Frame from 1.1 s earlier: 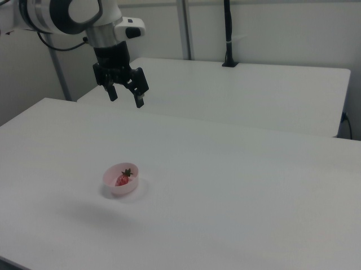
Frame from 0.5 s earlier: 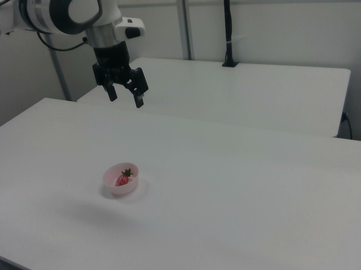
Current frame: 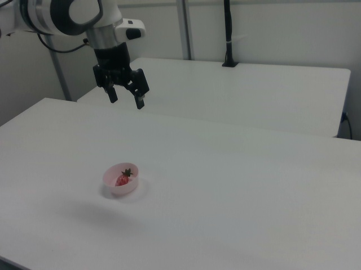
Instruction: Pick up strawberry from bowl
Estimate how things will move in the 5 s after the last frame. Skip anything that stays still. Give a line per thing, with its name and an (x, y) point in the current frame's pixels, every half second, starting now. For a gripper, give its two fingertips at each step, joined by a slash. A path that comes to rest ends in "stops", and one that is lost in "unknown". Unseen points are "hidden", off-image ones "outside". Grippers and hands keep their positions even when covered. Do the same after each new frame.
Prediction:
red strawberry: (124, 179) (124, 179) (124, 179) (124, 179) (124, 178) (125, 175) (127, 171) (139, 169) (166, 173) (170, 179) (174, 184)
gripper: (140, 107)/(116, 102) (139, 135)/(113, 133) (131, 158)/(112, 155) (131, 170)/(113, 167) (131, 180)/(115, 176) (128, 185)/(119, 182) (129, 177)/(121, 174) (142, 173)/(132, 171) (179, 178)/(169, 175) (187, 191)/(172, 187) (175, 148)/(150, 142)

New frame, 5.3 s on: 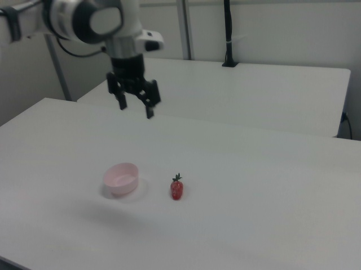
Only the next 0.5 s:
gripper: (151, 118)/(127, 110) (131, 107)/(107, 100)

